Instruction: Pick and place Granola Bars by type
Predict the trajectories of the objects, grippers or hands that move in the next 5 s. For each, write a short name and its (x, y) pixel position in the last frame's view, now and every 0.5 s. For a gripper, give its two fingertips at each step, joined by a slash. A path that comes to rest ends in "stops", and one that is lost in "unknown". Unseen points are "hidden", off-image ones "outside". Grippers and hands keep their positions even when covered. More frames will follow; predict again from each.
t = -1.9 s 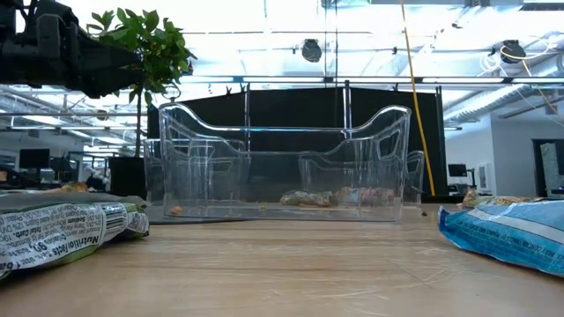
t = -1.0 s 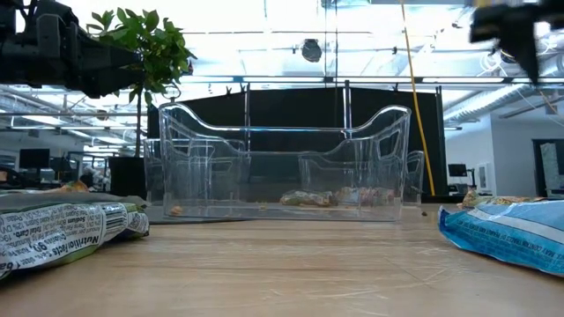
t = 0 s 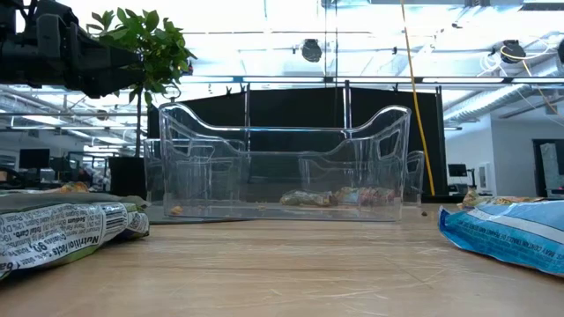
robot's right gripper: outside outside outside outside outside outside outside outside outside outside (313, 14)/(313, 14)

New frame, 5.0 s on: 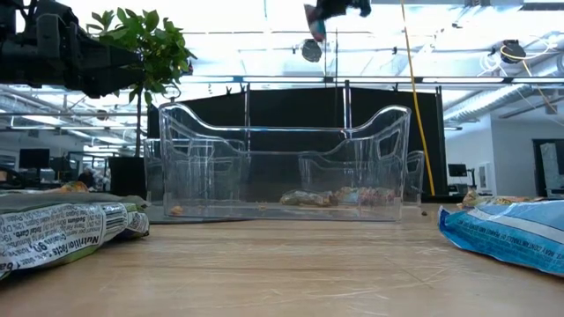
blue and pink granola bar: (316, 23) (324, 70) (333, 118) (339, 158) (340, 169) (338, 177) (336, 182) (336, 190) (336, 195) stops
robot's right gripper: (313, 14)/(313, 14) (323, 84)/(323, 84) (331, 129)/(331, 129) (337, 147)/(337, 147) (339, 157)/(339, 157) (338, 170)/(339, 170) (338, 176)/(338, 175) (334, 179)/(342, 178) (325, 140)/(334, 140) (308, 54)/(316, 59) outside

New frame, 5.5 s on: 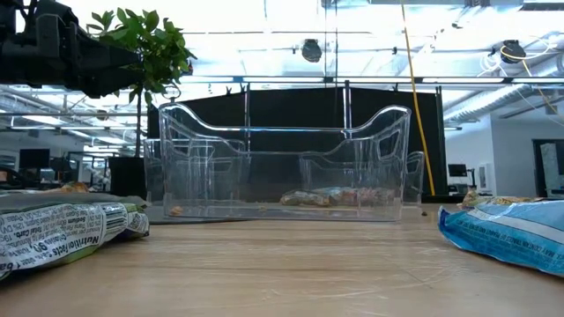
robot's right gripper: outside outside (490, 45)/(445, 44) (515, 129)/(469, 124) (520, 171)/(475, 164) (512, 193)/(469, 187) (510, 202)/(485, 199) (496, 198)/(494, 197) (460, 113)/(460, 112) outside outside

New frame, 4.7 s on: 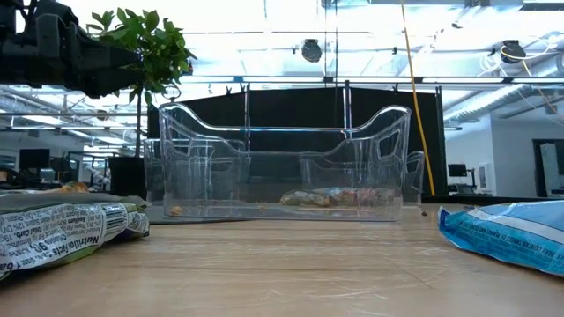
orange and white granola bar: hidden hidden hidden hidden hidden hidden (344, 3) (338, 5) (329, 11) (298, 41) (319, 71)
robot's right gripper: outside outside outside outside outside outside outside outside outside (293, 30)/(293, 30) (309, 57)/(310, 57)

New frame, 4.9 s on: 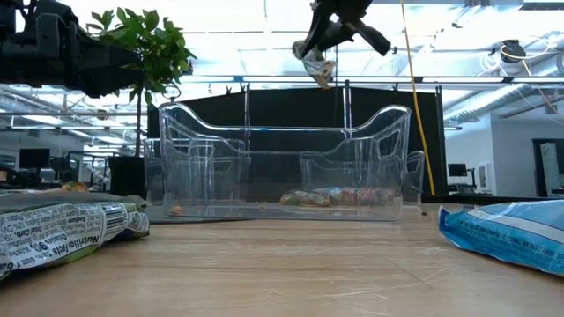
orange and white granola bar: (315, 63) (337, 100) (344, 117) (351, 135) (343, 174) (340, 188) (337, 201) stops
robot's right gripper: (305, 52)/(305, 52) (321, 92)/(321, 92) (324, 124)/(324, 124) (334, 137)/(334, 137) (331, 138)/(338, 140) (299, 122)/(315, 128) (271, 69)/(291, 83) (271, 43)/(289, 55) (281, 93)/(294, 97) (269, 131)/(279, 128) (274, 148)/(288, 147)

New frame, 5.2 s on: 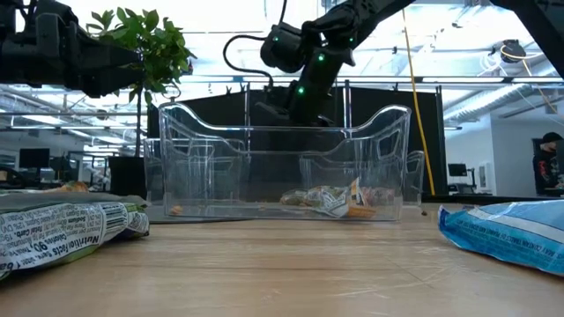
yellow-brown granola bar: (308, 199) (308, 199) (308, 199) (308, 199) (308, 199) (307, 199) (305, 193) (302, 166) (311, 124) (315, 62) (317, 4)
robot's right gripper: (276, 151)/(292, 150) (287, 164)/(304, 163) (297, 175)/(313, 173) (300, 179)/(318, 179) (300, 180)/(315, 180) (308, 193)/(320, 191) (316, 193)/(316, 193) (310, 157)/(310, 157) (323, 121)/(323, 121) (323, 61)/(323, 61) outside

